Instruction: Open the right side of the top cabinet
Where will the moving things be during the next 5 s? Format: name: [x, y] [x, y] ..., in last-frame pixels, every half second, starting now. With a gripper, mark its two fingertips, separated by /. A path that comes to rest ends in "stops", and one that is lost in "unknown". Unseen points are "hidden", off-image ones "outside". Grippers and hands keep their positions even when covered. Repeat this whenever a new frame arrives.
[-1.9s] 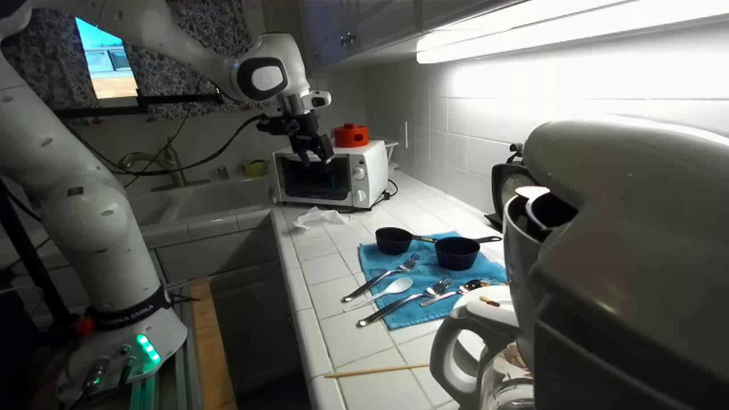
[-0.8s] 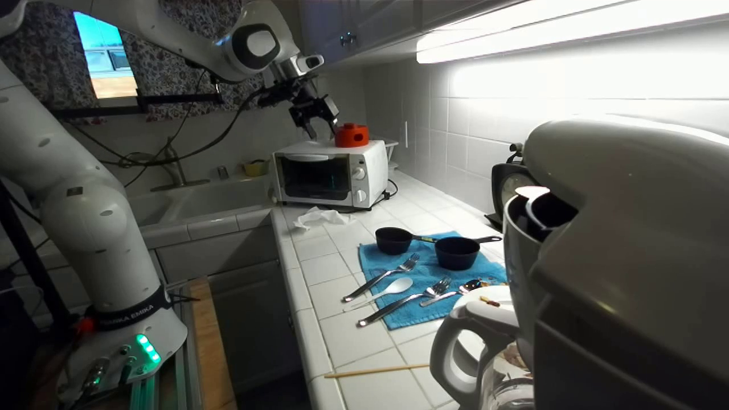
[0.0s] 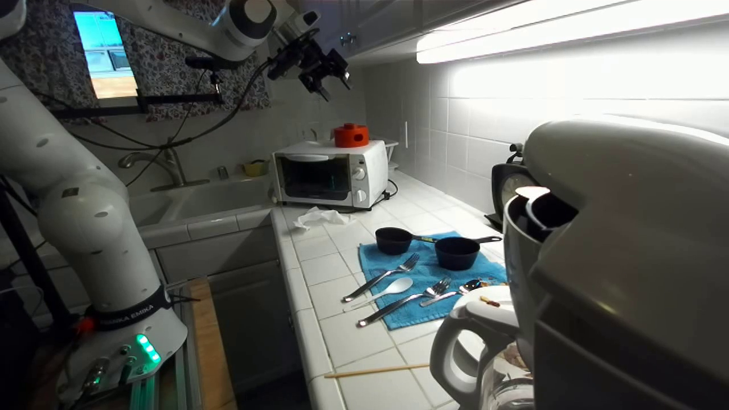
gripper: [350, 87]/[330, 98] [356, 67]/[338, 79] [353, 52]/[337, 63] [350, 42]/[335, 54] [356, 36]/[341, 48] [358, 38]/[348, 46] [355, 42]/[350, 46] [354, 42]/[350, 46] [354, 43]/[350, 47] [351, 34]/[342, 42] [347, 31]/[346, 32]

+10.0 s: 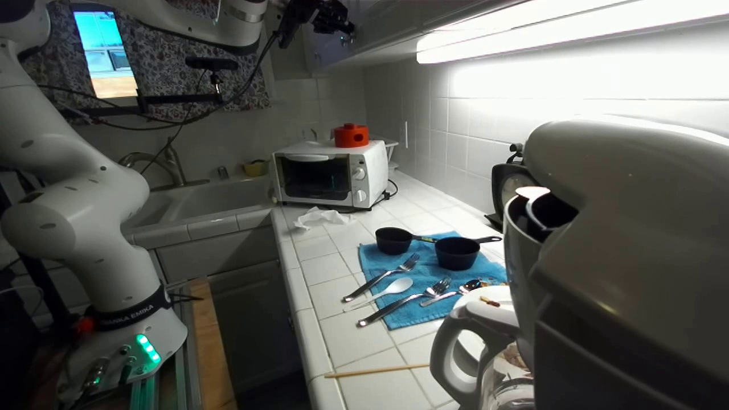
white cabinet door with knob: [382, 20] [382, 20] [382, 20] [382, 20] [382, 20] [382, 20] [381, 20] [379, 21] [375, 21] [371, 22] [366, 22]
gripper: [353, 28]/[351, 30] [351, 29]/[346, 34] [354, 26]/[343, 40] [361, 30]/[352, 41] [357, 34]/[352, 41] [356, 34]/[351, 40] [356, 35]/[350, 40] [352, 36]/[345, 41] [343, 36]/[337, 43] [337, 37]/[331, 44] [328, 38]/[322, 44]

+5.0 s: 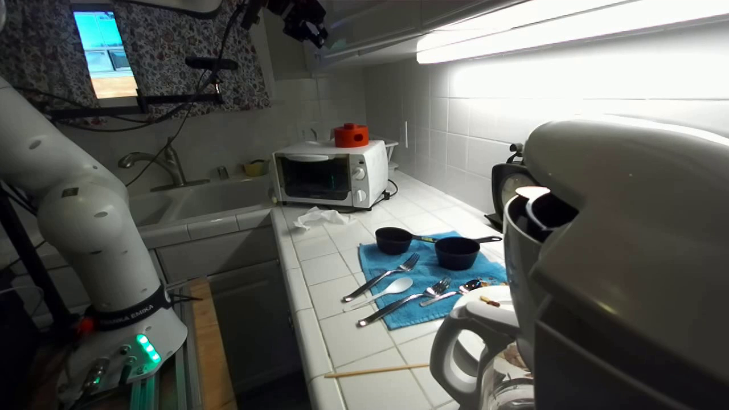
white cabinet door with knob: [366, 22] [359, 23] [352, 23] [343, 24] [336, 24] stops
gripper: [328, 38]/[322, 44] [317, 38]/[311, 45] [302, 37]/[296, 45] [284, 43]/[281, 50] [279, 77]/[279, 77] [277, 85]/[277, 85] [271, 89]/[271, 89] [260, 93]/[260, 93] [256, 94]/[252, 97] [248, 91]/[244, 95] [234, 84]/[232, 91]

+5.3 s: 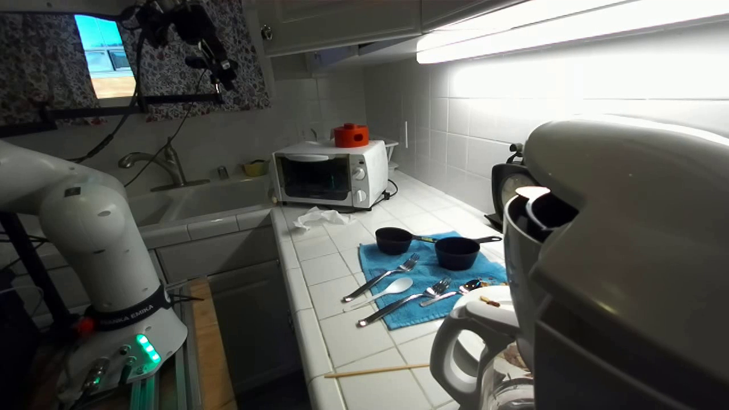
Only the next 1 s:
gripper: [234, 78]/[232, 88] [242, 54]/[241, 67] [250, 40]/[248, 54]

